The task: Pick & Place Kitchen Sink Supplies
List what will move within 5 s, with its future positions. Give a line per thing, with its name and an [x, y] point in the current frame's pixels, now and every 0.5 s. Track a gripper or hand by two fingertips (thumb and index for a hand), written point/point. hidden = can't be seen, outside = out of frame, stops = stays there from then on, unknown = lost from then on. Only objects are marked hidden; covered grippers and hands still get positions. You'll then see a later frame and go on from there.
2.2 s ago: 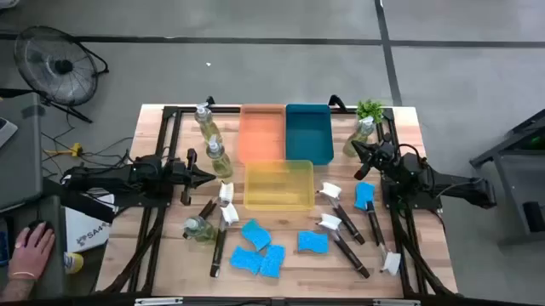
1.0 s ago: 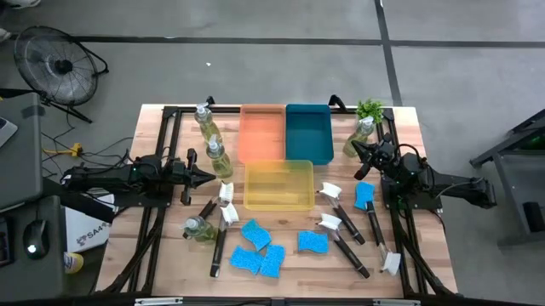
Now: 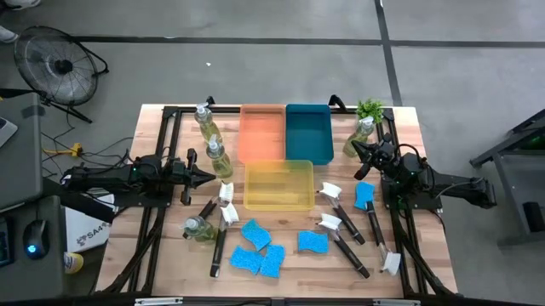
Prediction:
robot's right gripper: [352, 141]/[352, 141] [352, 141]/[352, 141] [352, 141]/[352, 141] [352, 143]/[352, 143] [352, 144]/[352, 144] [349, 151]/[349, 150] [364, 148]/[364, 148] [369, 156]/[376, 153] [354, 159]/[367, 158] [361, 151]/[374, 149] [362, 146]/[374, 139]

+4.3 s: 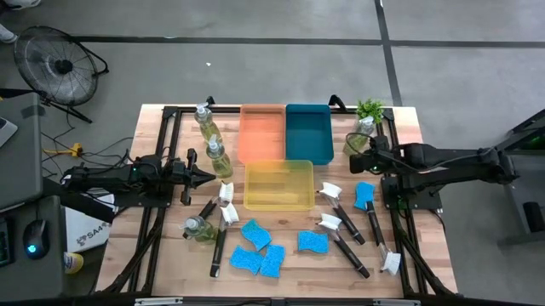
robot's right gripper: [355, 158]/[367, 156] [363, 150]/[374, 144] [361, 145]/[376, 136] [357, 139]/[373, 133] [357, 134]/[373, 128] [360, 127]/[376, 122] [357, 122]/[374, 118] [360, 122]/[380, 119] stops

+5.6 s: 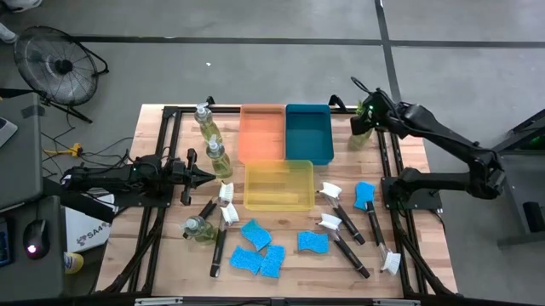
clear dish soap bottle: [361, 129] [356, 120] [338, 114] [318, 107] [298, 100] [282, 96] [277, 102] [277, 106] stops
hand on the left: outside outside outside outside [322, 304]/[338, 302] [305, 304]/[322, 301] [282, 304]/[306, 297] [268, 304]/[298, 292] [265, 304]/[297, 292] [275, 304]/[301, 297] [290, 304]/[306, 303]
robot's right gripper: [362, 121]/[377, 118] [358, 112]/[372, 108] [336, 106]/[349, 97] [317, 100]/[327, 89] [295, 94]/[304, 82] [279, 91]/[288, 80] [272, 98]/[280, 86] [275, 102]/[284, 93] [275, 104]/[286, 93] [274, 103]/[287, 89] [282, 115]/[294, 99]

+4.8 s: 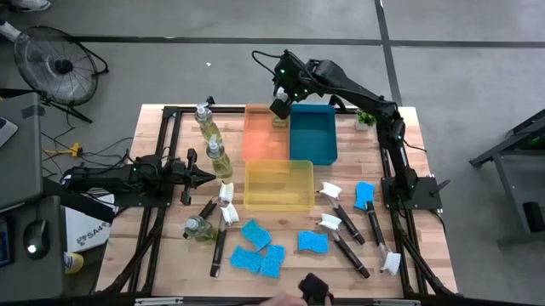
black-handled dish brush: [342, 212] [342, 212] [342, 212] [342, 212] [342, 212] [342, 212] [342, 212] [342, 212] [341, 212] [333, 176] [324, 139]
robot's right gripper: [278, 107]/[291, 91] [300, 129]/[313, 115] [328, 164]/[343, 153] [336, 198]/[349, 185] [333, 211]/[348, 200] [328, 209]/[342, 199] [329, 208]/[341, 202] [331, 207]/[338, 204] [331, 206]/[336, 203] [326, 173]/[332, 170] [318, 129]/[324, 127]

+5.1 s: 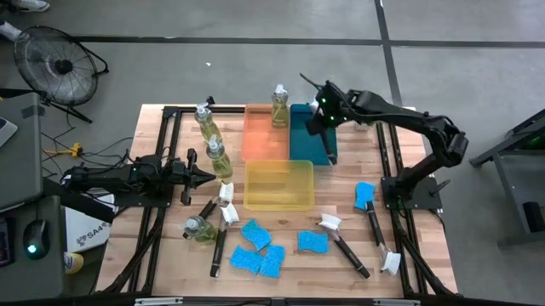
hand on the left: outside [327, 304]/[347, 298] [327, 304]/[350, 295] [325, 304]/[350, 291] [319, 304]/[345, 288] [320, 304]/[347, 288] [339, 304]/[357, 303] outside outside outside outside
robot's right gripper: [315, 124]/[321, 121] [310, 119]/[317, 117] [320, 120]/[326, 120] [323, 119]/[329, 119] [321, 123]/[328, 122] [320, 123]/[331, 123] [325, 125]/[336, 122] [337, 155]/[348, 150] [351, 197]/[363, 193] [367, 213]/[379, 210] [370, 221]/[383, 219]

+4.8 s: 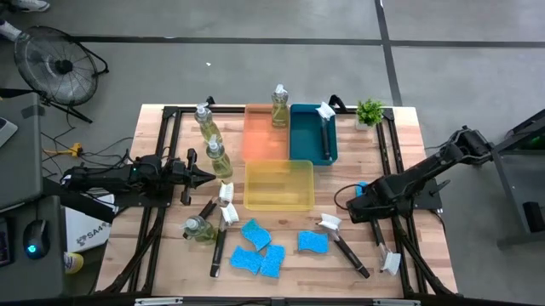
black-handled dish brush: [381, 240] [381, 240] [379, 241] [380, 238] [360, 202] [336, 162] [320, 133] [318, 123] [320, 130] [320, 132] [321, 134]
hand on the left: outside outside outside outside outside outside outside [343, 300]/[353, 280] [338, 285]/[348, 266] [334, 275]/[346, 259] [331, 267]/[344, 253]
robot's right gripper: [369, 220]/[382, 218] [365, 224]/[376, 222] [367, 224]/[373, 223] [366, 222]/[372, 221] [349, 189]/[354, 187] [329, 147]/[334, 146] [312, 118]/[316, 117] [310, 107]/[315, 106] [308, 114]/[313, 113] [314, 122]/[319, 121] [314, 126]/[320, 126]

